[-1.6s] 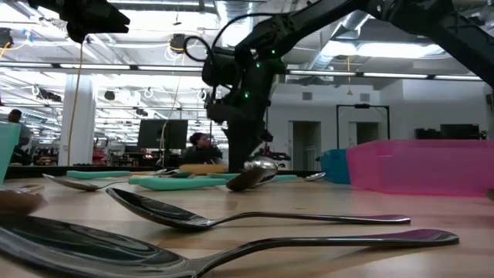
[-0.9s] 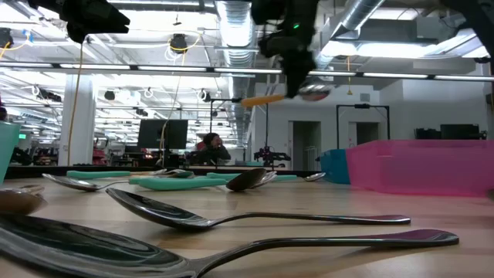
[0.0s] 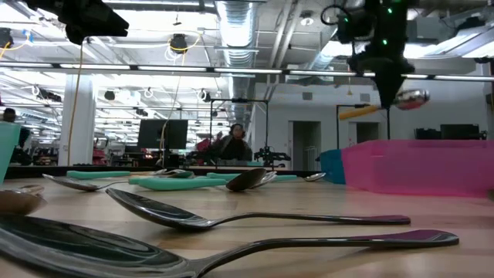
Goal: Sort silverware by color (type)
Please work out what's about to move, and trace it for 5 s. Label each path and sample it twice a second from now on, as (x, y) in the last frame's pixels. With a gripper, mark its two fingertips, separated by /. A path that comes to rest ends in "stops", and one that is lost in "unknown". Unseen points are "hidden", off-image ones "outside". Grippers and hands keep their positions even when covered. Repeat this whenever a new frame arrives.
orange-handled spoon: (384, 107) (387, 142) hidden hidden hidden hidden hidden hidden hidden hidden hidden
robot's right gripper: (386, 108)/(386, 108) (385, 148)/(385, 148) (390, 176)/(390, 176) (397, 183)/(398, 183) (398, 183)/(399, 182) (389, 171)/(393, 171) (334, 112)/(340, 115) (235, 72)/(243, 81) (165, 106)/(179, 112) (141, 155)/(157, 157) (142, 170)/(158, 171)

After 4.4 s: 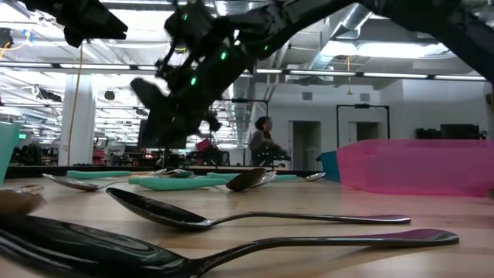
orange-handled spoon: (157, 174) (157, 174) (158, 174) (161, 164) (167, 149) (230, 110) (291, 89) (347, 96) (377, 119) (390, 152) hidden
robot's right gripper: (141, 142)/(157, 146) (142, 171)/(159, 172) (144, 190)/(160, 189) (155, 196)/(160, 196) (153, 153)/(159, 154) (205, 101)/(208, 102) (293, 86)/(295, 86) (351, 87)/(353, 86) (369, 130)/(370, 129) (374, 164)/(376, 163) (372, 176)/(374, 176)

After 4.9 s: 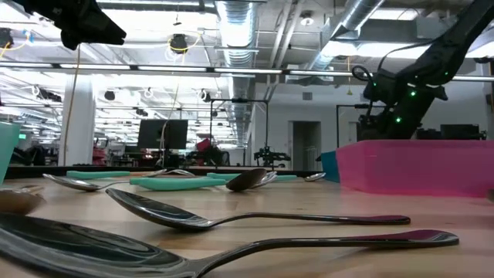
robot's left gripper: (123, 43)/(125, 38) (123, 44)/(125, 39) (123, 44)/(125, 39) (122, 47)/(126, 44) (149, 85)/(154, 85) (171, 124)/(176, 124) (170, 158)/(175, 160) (162, 158)/(167, 162) (173, 165)/(177, 169) (176, 165)/(182, 168) (173, 159)/(184, 160)
robot's right gripper: (372, 176)/(375, 175) (371, 176)/(375, 176) (363, 165)/(370, 165) (332, 121)/(338, 123) (312, 102)/(317, 106) (309, 99)/(314, 104) stops

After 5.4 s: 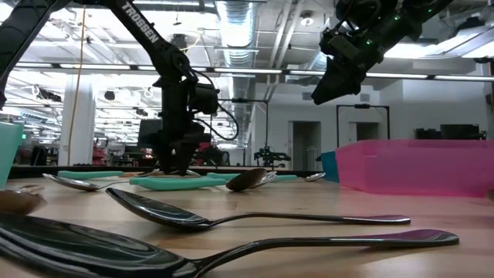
orange-handled spoon: (162, 174) (162, 174) (162, 174) (162, 174) (162, 174) (162, 174) (162, 174) (170, 175) (170, 175) (170, 175) (177, 167)
robot's left gripper: (168, 171)/(181, 172) (169, 167)/(183, 169) (174, 162)/(188, 164) (165, 166)/(178, 167) (178, 158)/(189, 155) (160, 136)/(167, 145) (155, 164)/(160, 172) (189, 156)/(194, 160) (200, 154)/(206, 156) (177, 173)/(183, 176) (179, 175)/(179, 175)
robot's right gripper: (310, 99)/(314, 103) (310, 102)/(313, 107) (309, 114)/(312, 118) stops

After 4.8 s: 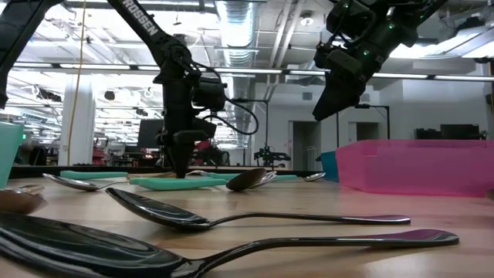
orange-handled spoon: (170, 175) (188, 155) (217, 74) (218, 76) (219, 79) (219, 75) (218, 68) (219, 64) (221, 64) stops
robot's left gripper: (176, 175)/(178, 176) (201, 149)/(201, 149) (222, 67)/(222, 66) (215, 61)/(216, 61) (221, 65)/(222, 65) (220, 70)/(221, 70) (221, 60)/(222, 60) (224, 56)/(225, 56) stops
robot's right gripper: (312, 116)/(315, 120) (300, 104)/(304, 110) (269, 47)/(273, 56) (265, 22)/(271, 35) (243, 13)/(252, 30) (225, 23)/(236, 38) (230, 7)/(241, 24) (231, 18)/(241, 34) (231, 19)/(241, 34) (232, 22)/(240, 34) (233, 26)/(233, 27)

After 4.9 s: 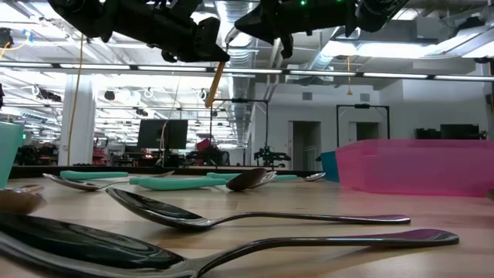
orange-handled spoon: (222, 64) (227, 67) (262, 97) (335, 107) (365, 148) hidden hidden hidden hidden hidden hidden
robot's left gripper: (227, 56)/(228, 56) (226, 58)/(232, 58) (208, 84)/(217, 88) (210, 90)/(220, 91) (209, 95)/(219, 95) (206, 100)/(216, 101) (207, 100)/(216, 101) (206, 119)/(211, 118) (167, 99)/(142, 88) (120, 71)/(64, 64) (123, 82)/(37, 77)
robot's right gripper: (234, 26)/(236, 30) (233, 26)/(233, 27) (254, 58)/(254, 58) (311, 83)/(311, 83) (346, 132)/(346, 131) (357, 145)/(357, 145) (354, 162)/(356, 161) (341, 152)/(343, 151) (323, 103)/(328, 106) (320, 104)/(326, 108) (319, 106)/(325, 110)

